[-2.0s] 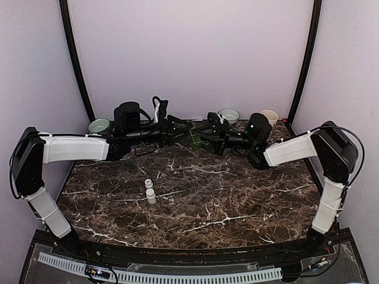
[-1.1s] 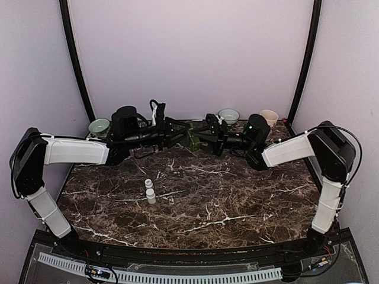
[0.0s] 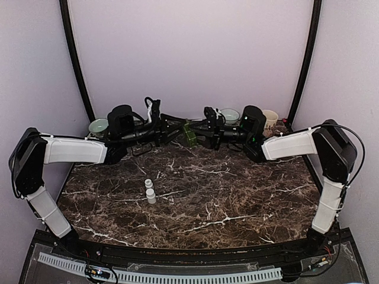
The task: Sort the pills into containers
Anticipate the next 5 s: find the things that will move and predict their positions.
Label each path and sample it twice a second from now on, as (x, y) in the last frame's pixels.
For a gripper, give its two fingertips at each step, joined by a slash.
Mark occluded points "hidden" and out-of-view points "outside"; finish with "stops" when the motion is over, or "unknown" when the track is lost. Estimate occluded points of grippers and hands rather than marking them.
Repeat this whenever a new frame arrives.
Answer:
green pill organizer: (189, 134) (189, 132) (188, 130) (187, 130) (187, 131) (188, 133) (189, 135) (187, 134) (184, 128) stops

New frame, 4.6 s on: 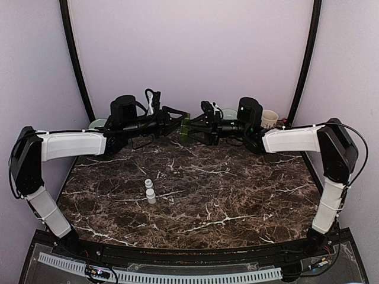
robot's left gripper: (183, 122)/(186, 116) (187, 123)/(190, 116) (187, 123)/(190, 117) (185, 125)/(190, 116) (186, 123)/(189, 115) (184, 127)/(188, 118) (180, 130)/(184, 121) (175, 130)/(178, 119) (180, 130)/(183, 119) stops

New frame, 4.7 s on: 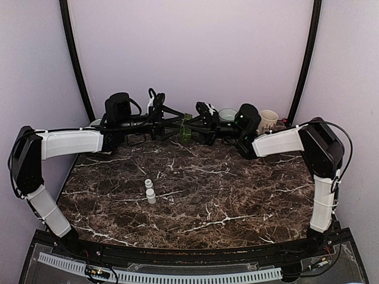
green pill organizer: (187, 128) (187, 129) (188, 130) (189, 133) (190, 136) (190, 139) (190, 140) (190, 141) (192, 140) (192, 141) (190, 146)
robot's left gripper: (183, 129)/(183, 117) (183, 130)/(184, 118) (180, 129)/(181, 116) (179, 128)/(180, 116) (179, 128)/(181, 117) (180, 127)/(181, 117) (182, 129)/(183, 120) (182, 131)/(184, 127) (186, 132)/(188, 131) (187, 134)/(188, 133) (190, 139)/(191, 139)
robot's right gripper: (185, 125)/(183, 132) (185, 127)/(183, 134) (186, 128)/(185, 134) (188, 130)/(186, 136) (189, 133)/(187, 139) (190, 138)/(188, 145) (190, 140)/(188, 146) (190, 139)/(188, 146) (191, 138)/(189, 145) (192, 140)/(190, 148) (195, 146)/(193, 157)

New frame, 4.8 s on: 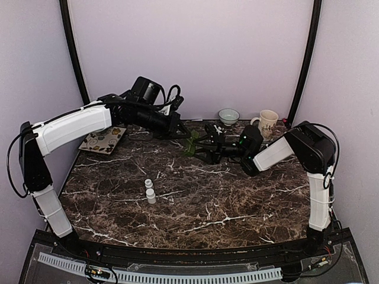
green pill organizer: (191, 143) (188, 153) (181, 166) (176, 171) (173, 174) stops
robot's left gripper: (189, 136)/(190, 136) (188, 141)/(190, 141) (183, 159)/(185, 159) (180, 165)/(181, 166) (181, 172)/(182, 172) (179, 167)/(186, 169) (169, 156)/(184, 160) (124, 160)/(140, 156) (114, 177)/(124, 172) (119, 183)/(126, 178) (127, 185)/(133, 181)
robot's right gripper: (194, 143)/(191, 153) (199, 152)/(200, 161) (209, 153)/(224, 158) (234, 137)/(253, 140) (237, 129)/(246, 130) (234, 133)/(246, 134) (222, 133)/(239, 132) (169, 138)/(186, 130) (142, 169)/(155, 159) (142, 181)/(155, 173) (144, 184)/(156, 177)

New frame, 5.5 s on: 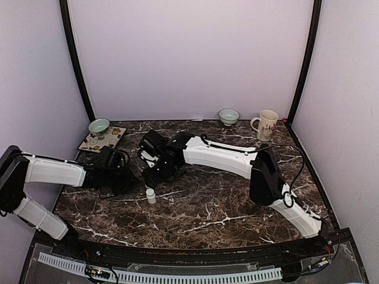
green pill organizer: (171, 173) (171, 173) (171, 173) (171, 173) (171, 173) (171, 173) (171, 173) (171, 173) (172, 174) (173, 180) (175, 186)
robot's left gripper: (134, 186)/(139, 181) (139, 189)/(144, 184) (144, 187)/(149, 183) stops
robot's right gripper: (148, 184)/(159, 177) (148, 183)/(159, 177) (148, 183)/(158, 177) (148, 183)/(159, 177) (152, 174)/(165, 167) (158, 168)/(169, 163) (160, 173)/(170, 168) (162, 177)/(171, 173) (163, 178)/(170, 175) (164, 183)/(171, 180) (167, 193)/(174, 188)

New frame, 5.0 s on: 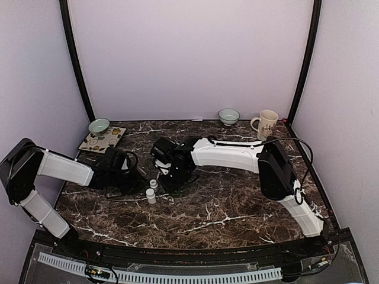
small white pill bottle: (153, 185) (153, 185) (153, 185) (153, 185) (153, 185) (153, 185) (153, 185) (153, 185) (153, 185) (155, 182) (162, 166)
robot's left gripper: (145, 186)/(149, 182) (144, 186)/(148, 183) (144, 185)/(147, 182) (141, 186)/(144, 183) (140, 186)/(144, 183) (141, 188)/(144, 185) (141, 188)/(144, 185) (142, 187)/(146, 184) (143, 188)/(146, 185) (139, 187)/(149, 178) (138, 172)/(149, 162)
robot's right gripper: (167, 192)/(174, 188) (164, 195)/(175, 187) (159, 185)/(170, 177) (149, 175)/(160, 168) (150, 185)/(160, 178) (149, 186)/(158, 180) (150, 185)/(158, 180) (150, 185)/(157, 181) (151, 184)/(156, 182) (154, 183)/(158, 181) (162, 160)/(167, 159)

